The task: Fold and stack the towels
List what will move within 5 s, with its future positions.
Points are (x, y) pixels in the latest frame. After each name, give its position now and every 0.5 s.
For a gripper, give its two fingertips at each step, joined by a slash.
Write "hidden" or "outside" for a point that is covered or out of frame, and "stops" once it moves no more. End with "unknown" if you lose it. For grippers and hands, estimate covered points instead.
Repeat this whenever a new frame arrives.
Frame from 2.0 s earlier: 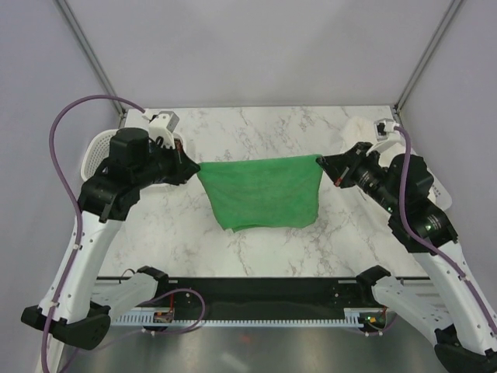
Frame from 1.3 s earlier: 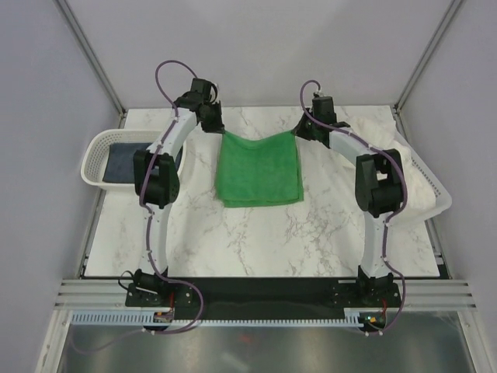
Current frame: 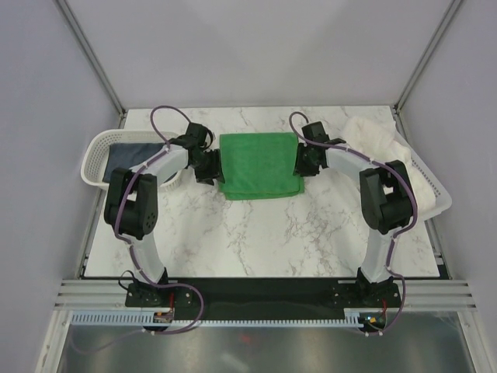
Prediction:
robot's left gripper: (214, 183)/(224, 181) (217, 183)/(225, 181) (220, 187)/(222, 186) (222, 187)/(222, 187) (222, 187)/(222, 187) (222, 185)/(222, 185) (222, 185)/(222, 185) (222, 184)/(222, 184) (225, 175)/(225, 175) (229, 190)/(229, 190) (225, 195)/(225, 195)
robot's right gripper: (295, 174)/(301, 175) (295, 182)/(301, 182) (295, 183)/(301, 184) (294, 187)/(300, 187) (295, 188)/(300, 189) (298, 187)/(298, 187) (296, 185)/(299, 186) (297, 183)/(297, 183) (299, 173)/(299, 173) (305, 180)/(305, 180) (309, 183)/(309, 183)

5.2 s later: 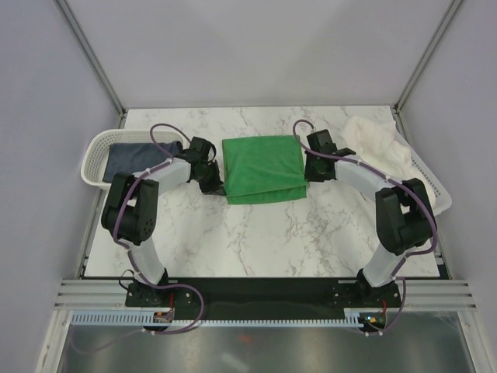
robot's left gripper: (225, 193)/(225, 193) (224, 180)/(224, 180) (225, 198)/(225, 198) (223, 203)/(223, 203) (219, 180)/(230, 178) (221, 134)/(231, 135) (224, 141)/(234, 143) (221, 139)/(230, 141) (223, 144)/(231, 146) (226, 144)/(226, 144) (226, 144)/(226, 144)
robot's right gripper: (310, 179)/(310, 179) (314, 168)/(314, 168) (313, 192)/(313, 192) (308, 194)/(308, 194) (303, 184)/(316, 185) (291, 136)/(303, 134) (294, 145)/(305, 143) (296, 143)/(304, 141) (294, 142)/(299, 141) (296, 141)/(296, 141) (297, 139)/(297, 139)

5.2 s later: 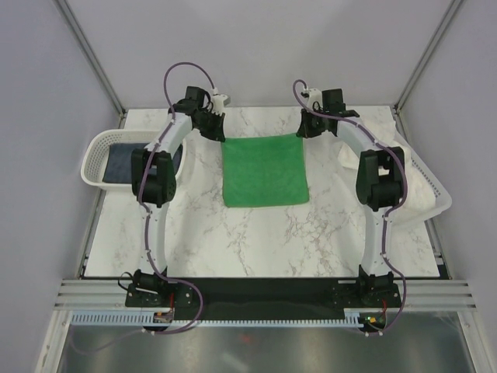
green towel: (265, 172) (265, 178) (265, 182) (266, 185) (266, 187) stops
robot's left gripper: (224, 140)/(224, 140) (225, 150)/(225, 150) (225, 162)/(225, 162) (223, 175)/(223, 175) (227, 187)/(227, 187) (227, 194)/(227, 194) (222, 199)/(227, 201) (228, 188)/(236, 190) (220, 206)/(229, 207) (233, 198)/(241, 198) (231, 198)/(241, 197)
robot's right gripper: (299, 135)/(299, 135) (302, 147)/(302, 147) (304, 156)/(304, 156) (304, 170)/(304, 170) (306, 183)/(306, 183) (307, 190)/(307, 190) (307, 191)/(313, 190) (298, 177)/(303, 178) (305, 193)/(311, 194) (302, 175)/(305, 175) (306, 166)/(312, 167)

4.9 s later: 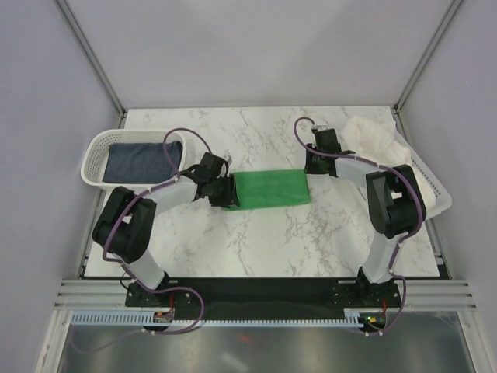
green towel: (267, 190) (266, 190) (266, 190) (266, 190) (265, 189) (256, 182) (228, 173) (195, 162) (173, 157) (161, 155) (153, 157)
robot's left gripper: (230, 205)/(239, 204) (235, 173)/(245, 173) (227, 176)/(238, 175) (214, 193)/(228, 191) (229, 191)/(236, 189) (227, 177)/(227, 177) (200, 160)/(200, 160) (163, 149)/(163, 149) (141, 148)/(141, 148) (130, 152)/(130, 152) (122, 160)/(122, 160)
robot's right gripper: (306, 169)/(312, 169) (300, 181)/(301, 181) (304, 196)/(309, 197) (304, 195)/(310, 196) (299, 177)/(318, 179) (300, 167)/(319, 168) (300, 164)/(319, 165) (300, 164)/(319, 165) (297, 164)/(315, 164) (290, 170)/(308, 168) (291, 170)/(309, 168)

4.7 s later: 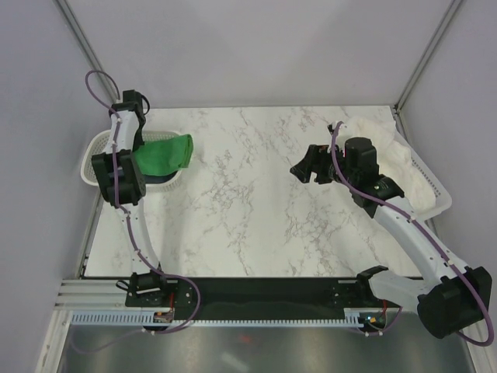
green towel: (158, 155) (151, 158) (147, 158) (143, 158) stops
white towel: (388, 167) (388, 167) (388, 167) (388, 167) (388, 167) (389, 168) (383, 118) (347, 117) (291, 188) (288, 192) (288, 192)
robot's left gripper: (127, 155)/(127, 155) (118, 156)/(118, 156) (109, 154)/(123, 152) (114, 135)/(139, 131) (204, 149)/(227, 150) (222, 162)/(243, 164) (224, 138)/(246, 140) (203, 131)/(223, 139) (204, 169)/(224, 168) (223, 185)/(239, 182) (228, 182)/(243, 177)
robot's right gripper: (291, 170)/(309, 168) (291, 171)/(309, 169) (291, 171)/(310, 169) (301, 142)/(325, 144) (352, 129)/(376, 138) (363, 147)/(363, 147) (380, 78)/(380, 78) (340, 4)/(340, 4) (263, 176)/(263, 176) (286, 182)/(297, 183) (261, 224)/(274, 214)

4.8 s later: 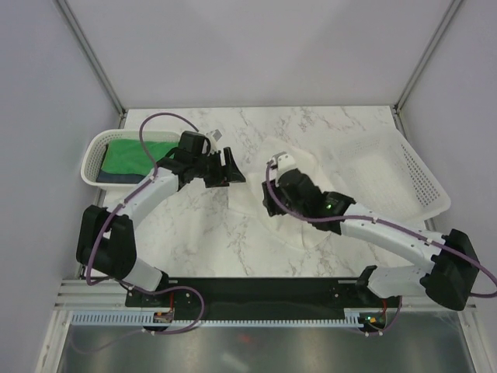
robot's left gripper: (230, 183)/(245, 180) (215, 174)/(229, 167) (215, 171)/(229, 164) (216, 163)/(231, 160) (196, 155)/(211, 150) (196, 164)/(212, 159) (197, 165)/(212, 159) (212, 161)/(224, 160) (237, 158)/(249, 163) (243, 165)/(251, 175) (243, 160)/(248, 174)
robot's right gripper: (263, 202)/(277, 196) (265, 225)/(277, 214) (279, 214)/(279, 214) (292, 172)/(292, 172) (261, 224)/(272, 215) (272, 225)/(281, 217) (283, 210)/(283, 210) (301, 167)/(301, 167) (302, 169)/(302, 169) (302, 169)/(302, 169) (306, 168)/(306, 168)

